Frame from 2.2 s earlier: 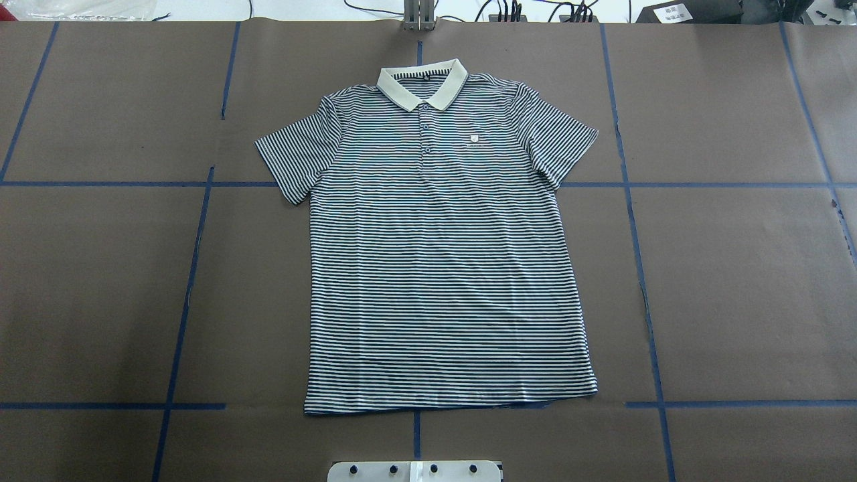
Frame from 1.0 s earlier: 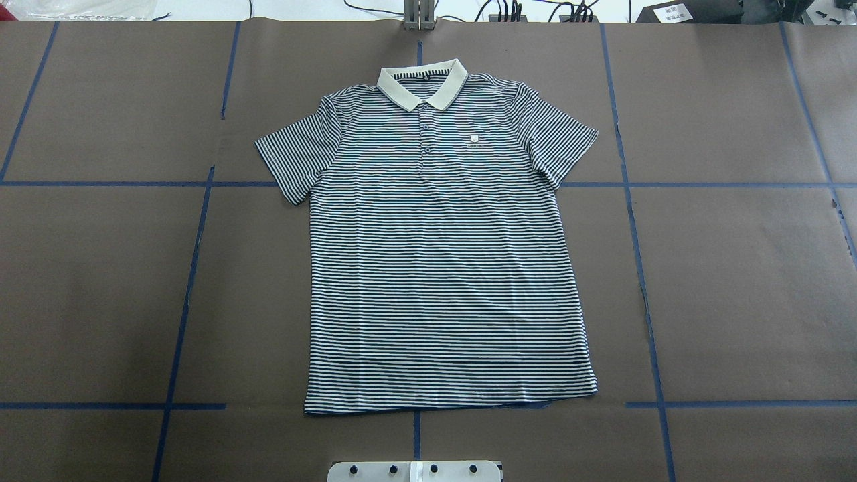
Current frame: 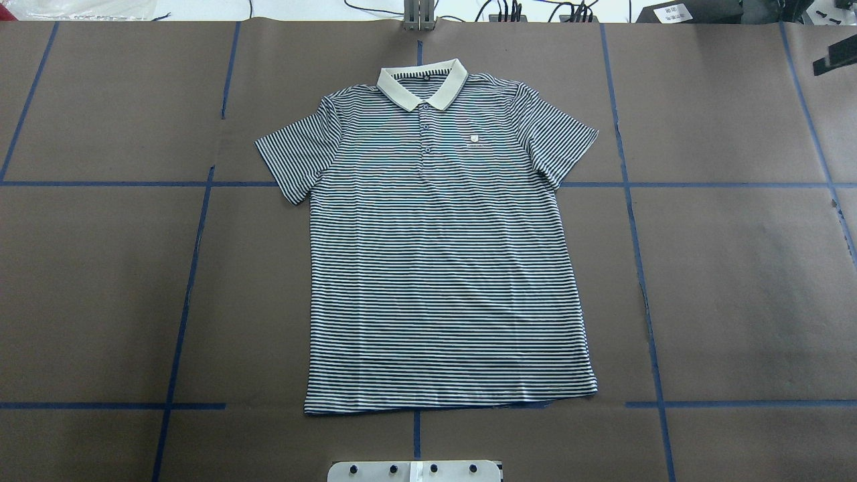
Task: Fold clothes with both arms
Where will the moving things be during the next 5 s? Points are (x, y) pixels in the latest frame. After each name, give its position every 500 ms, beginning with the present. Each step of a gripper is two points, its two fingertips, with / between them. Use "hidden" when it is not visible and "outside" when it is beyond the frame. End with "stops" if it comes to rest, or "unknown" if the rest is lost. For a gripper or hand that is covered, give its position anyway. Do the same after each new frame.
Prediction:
robot's right gripper: (815, 67)/outside (649, 68)/(687, 74) (587, 100)/(622, 105) (576, 122)/(609, 126) (579, 128)/(610, 131) (580, 129)/(609, 131) (582, 133)/(607, 135) (589, 134)/(595, 134) (572, 117)/(572, 117) (525, 112)/(525, 112) (498, 115)/(498, 115)

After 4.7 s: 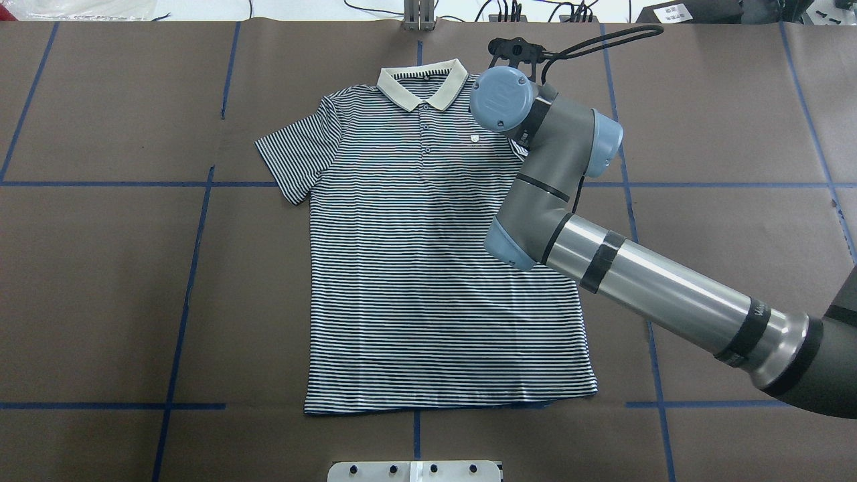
robot's left gripper: outside outside outside outside (129, 40)/(175, 54) (216, 106)/(257, 103) (242, 135)/(275, 129) (244, 131)/(277, 131) (246, 132)/(277, 132) (249, 136)/(279, 136) (252, 140)/(281, 140)
robot's right gripper: (509, 114)/(509, 114) (493, 116)/(495, 116) (465, 86)/(496, 91) (537, 23)/(590, 26) (684, 11)/(735, 6) (791, 30)/(839, 20) (800, 34)/(848, 24) (802, 37)/(850, 27) stops

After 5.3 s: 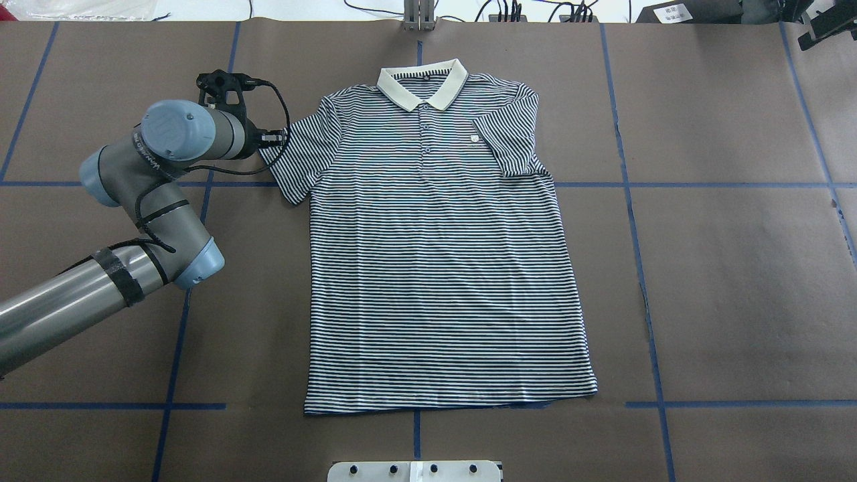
robot's left gripper: (253, 141)/(280, 141) (268, 140)/(269, 140) (287, 127)/(289, 127) (340, 118)/(341, 118) (364, 119)/(366, 119) (348, 123)/(393, 122) (321, 157)/(373, 159) (311, 245)/(363, 247) (309, 331)/(361, 331) (299, 379)/(339, 376) (299, 391)/(334, 388)
robot's right gripper: (805, 42)/(853, 32) (805, 43)/(853, 33) (805, 42)/(853, 32) (804, 42)/(852, 32) (803, 39)/(851, 30) (786, 36)/(835, 29) (701, 88)/(752, 91) (623, 219)/(678, 227) (571, 310)/(626, 320) (565, 322)/(619, 331) (565, 322)/(619, 331)

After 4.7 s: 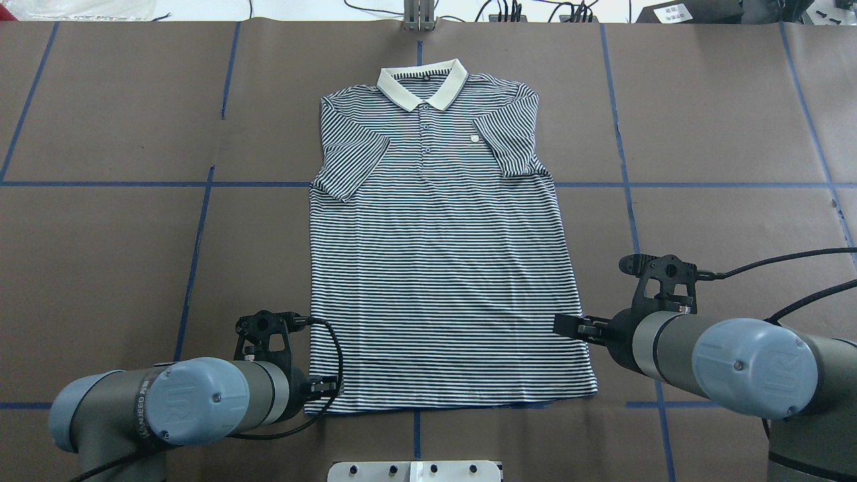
robot's left gripper: (299, 386)/(336, 383) (300, 391)/(333, 389) (300, 395)/(331, 393) (301, 397)/(330, 395) (305, 406)/(331, 404) (316, 405)/(322, 405) (319, 398)/(319, 398) (321, 389)/(322, 389) stops
robot's right gripper: (565, 322)/(619, 331) (565, 322)/(619, 331) (564, 323)/(619, 332) (564, 323)/(619, 332) (564, 323)/(619, 332) (564, 323)/(619, 332) (562, 326)/(616, 337) (554, 351)/(598, 361) (567, 367)/(604, 374) stops

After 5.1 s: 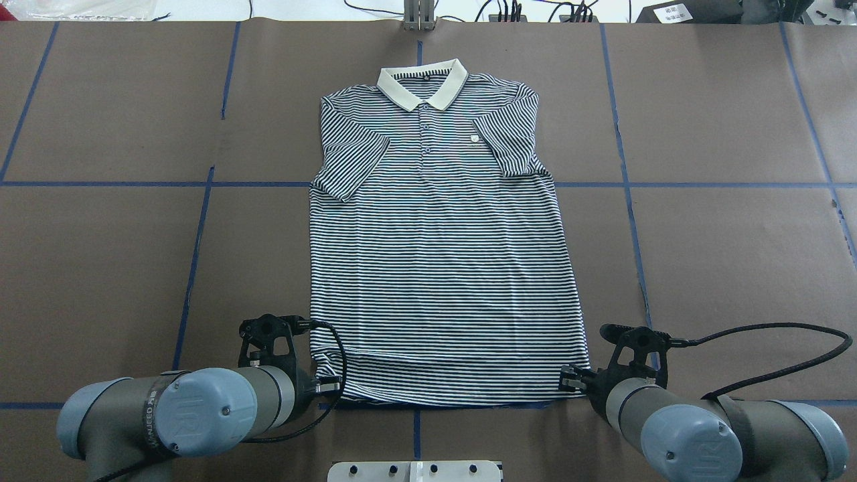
striped polo shirt: (442, 249) (442, 249) (441, 250) (448, 280) (447, 245) (443, 203) (440, 198) stops
robot's left gripper: (321, 383)/(321, 383) (321, 382)/(322, 382) (318, 380)/(319, 380) (303, 384)/(304, 384) (287, 282)/(288, 282) (311, 171)/(312, 171) (314, 127)/(315, 127) (321, 125)/(321, 125) (313, 128)/(314, 128) (309, 129)/(317, 130) (288, 151)/(328, 157)
robot's right gripper: (573, 369)/(601, 373) (583, 371)/(583, 371) (582, 367)/(582, 367) (611, 363)/(611, 363) (610, 297)/(610, 297) (605, 181)/(606, 181) (564, 125)/(564, 125) (545, 115)/(546, 115) (551, 120)/(552, 120) (546, 118)/(562, 121) (541, 103)/(586, 105)

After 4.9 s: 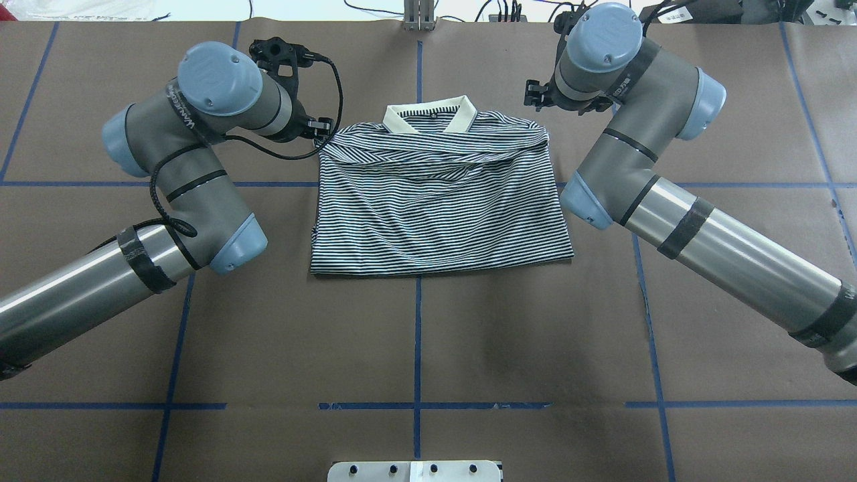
striped polo shirt: (439, 195) (439, 195) (439, 195) (439, 195) (437, 194) (416, 182) (371, 161) (356, 152) stops
robot's left gripper: (294, 135)/(325, 140) (285, 208)/(330, 213) (312, 257)/(332, 257) (313, 265)/(332, 265) (323, 269)/(324, 269) (263, 195)/(264, 195) (248, 93)/(248, 94) (238, 54)/(247, 56) (193, 37)/(236, 53) stops
robot's right gripper: (541, 106)/(580, 109) (543, 102)/(590, 104) (545, 103)/(592, 104) (545, 103)/(592, 105) (545, 103)/(592, 105) (545, 103)/(592, 105) (544, 103)/(591, 105) (534, 103)/(581, 107) (475, 103)/(515, 114) (440, 113)/(471, 126) (443, 125)/(472, 139)

